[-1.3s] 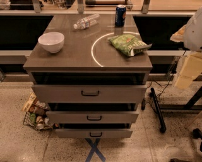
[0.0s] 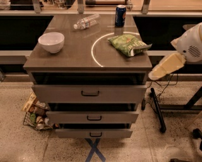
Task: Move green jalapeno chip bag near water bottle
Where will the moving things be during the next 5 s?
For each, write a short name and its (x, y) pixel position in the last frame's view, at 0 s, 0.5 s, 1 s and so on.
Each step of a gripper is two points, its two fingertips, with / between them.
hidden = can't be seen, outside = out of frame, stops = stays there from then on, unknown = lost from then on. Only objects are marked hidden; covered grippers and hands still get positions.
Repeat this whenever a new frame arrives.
green jalapeno chip bag: (129, 45) (129, 45) (129, 45) (129, 45) (129, 45) (129, 45) (129, 45) (128, 45) (126, 43) (122, 38) (116, 30)
robot gripper with yellow fingers: (151, 77)/(171, 43) (142, 68)/(166, 46) (135, 53)/(153, 41) (133, 50)/(149, 40) (130, 47)/(144, 39) (127, 46)/(139, 38) (123, 47)/(133, 39) (122, 48)/(130, 40) (125, 45)/(130, 40) (125, 39)/(128, 35) (120, 29)/(122, 26)

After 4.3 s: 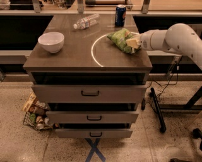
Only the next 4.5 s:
green jalapeno chip bag: (124, 41) (118, 33) (110, 25) (102, 23) (98, 23) (96, 24) (96, 26) (97, 29) stops
robot gripper with yellow fingers: (127, 43)/(130, 39) (122, 33)/(124, 29) (114, 23)/(116, 20) (106, 21)/(108, 18) (102, 21)/(104, 18) (99, 22)/(102, 19) (98, 22)/(101, 19) (94, 23)/(100, 18) (95, 24)/(104, 17) (105, 22)/(114, 16)

